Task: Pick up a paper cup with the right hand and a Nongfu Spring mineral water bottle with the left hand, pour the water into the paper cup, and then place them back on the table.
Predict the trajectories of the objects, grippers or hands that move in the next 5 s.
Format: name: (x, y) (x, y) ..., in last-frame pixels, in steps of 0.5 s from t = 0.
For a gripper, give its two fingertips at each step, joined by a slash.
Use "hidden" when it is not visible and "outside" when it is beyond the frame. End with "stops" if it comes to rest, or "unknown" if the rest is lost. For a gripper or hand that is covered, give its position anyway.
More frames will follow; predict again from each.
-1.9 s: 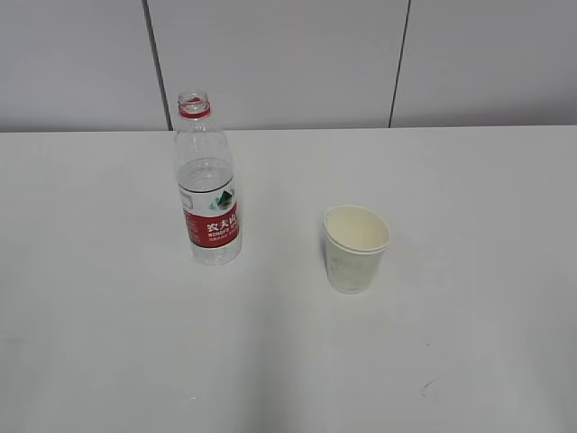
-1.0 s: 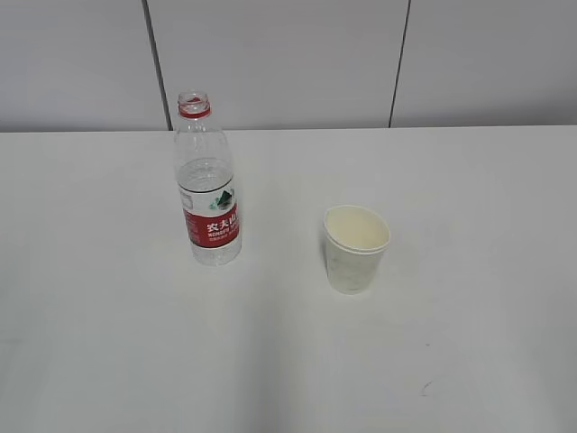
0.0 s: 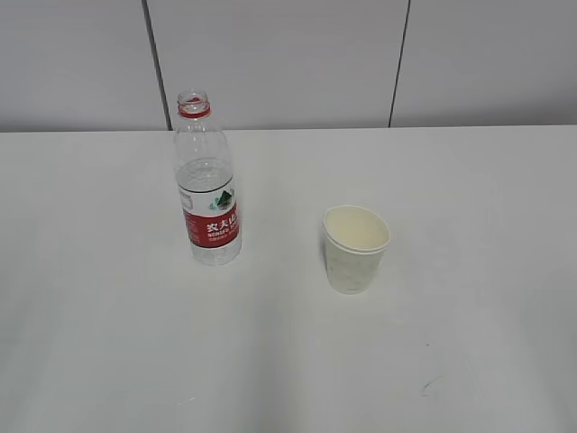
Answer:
robot's left gripper: outside outside outside outside/(11, 166) (41, 211)/(78, 220) (69, 218)/(104, 228) (83, 238)/(117, 248) (116, 222)/(146, 234) (136, 222)/(170, 236) (189, 206)/(218, 220) (220, 198)/(246, 212)
robot's right gripper: outside outside outside (522, 183)/outside (445, 249)/(488, 227) (391, 297)/(424, 272) (353, 283)/(381, 255) (332, 273)/(359, 246) (334, 269)/(357, 245) (334, 267)/(357, 244) (333, 263)/(355, 240)

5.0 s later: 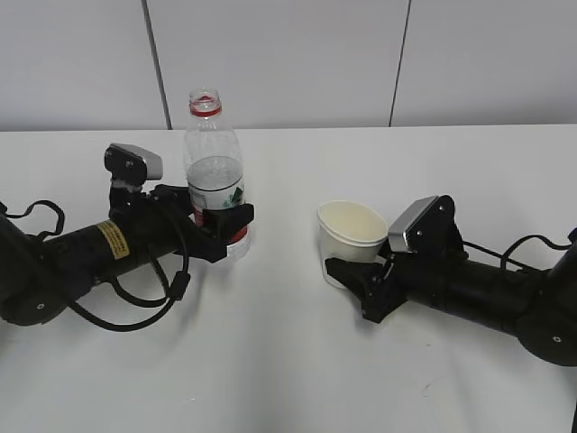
clear water bottle with red label: (215, 181) (215, 182) (212, 171) (222, 159) (225, 153) (229, 156) (224, 164) (222, 161) (226, 157) stops
white paper cup: (350, 244) (345, 244) (338, 245) (331, 234) (324, 221) (318, 211) (316, 210) (316, 216) (316, 221) stops
robot's left gripper: (220, 199)/(246, 211) (222, 203)/(239, 213) (204, 187)/(220, 202) (214, 165)/(226, 185) (215, 156)/(225, 177) (211, 151)/(217, 174) (207, 157)/(211, 181) (200, 147)/(202, 171) (206, 141)/(204, 165) (206, 132)/(204, 156) (207, 131)/(204, 155)
robot's right gripper: (332, 263)/(355, 240) (328, 270)/(349, 245) (321, 268)/(341, 240) (316, 257)/(335, 232) (310, 240)/(329, 215) (303, 229)/(324, 206) (304, 228)/(325, 205) (306, 240)/(325, 215) stops

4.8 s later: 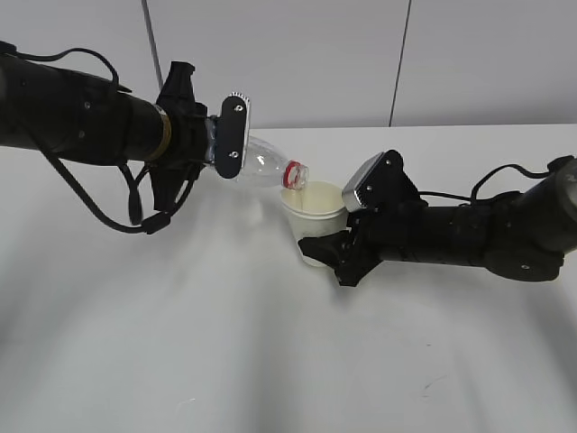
clear water bottle with red label: (229, 156) (228, 155) (227, 154) (226, 154) (225, 153) (227, 149) (232, 138) (234, 124) (220, 141) (222, 152) (224, 162)
white paper cup: (316, 223) (314, 226) (313, 229) (312, 230) (312, 231) (313, 228) (319, 208) (339, 171) (355, 161) (352, 178) (349, 194)
robot's left gripper: (206, 131)/(204, 155) (206, 130)/(203, 154) (204, 128)/(200, 152) (202, 126)/(198, 150) (202, 125)/(198, 149) (202, 123)/(199, 147) (209, 138)/(217, 161) (223, 143)/(239, 157) (221, 162)/(237, 172) (235, 171)/(251, 180) (229, 183)/(253, 197)
robot's right gripper: (306, 243)/(325, 218) (305, 249)/(323, 222) (304, 250)/(322, 223) (304, 252)/(321, 224) (304, 252)/(321, 224) (304, 252)/(321, 224) (305, 229)/(326, 206) (320, 186)/(347, 170) (335, 180)/(363, 167) (332, 209)/(359, 195) (326, 213)/(362, 194)

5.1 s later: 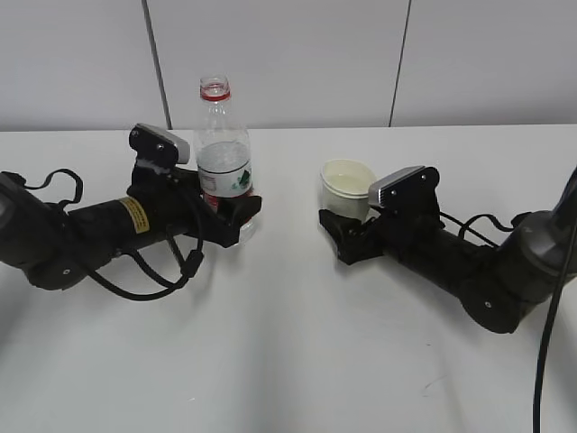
robot's left gripper: (226, 185)/(254, 201) (206, 203)/(237, 222) (116, 185)/(153, 198) (57, 178)/(99, 187) outside/(37, 188) outside/(24, 190) outside outside outside outside outside
robot's right gripper: (326, 215)/(363, 196) (356, 240)/(396, 224) (436, 220)/(479, 218) (444, 197)/(485, 196) (463, 202)/(508, 200) (490, 184)/(539, 178) (520, 160)/(574, 154) outside outside outside outside

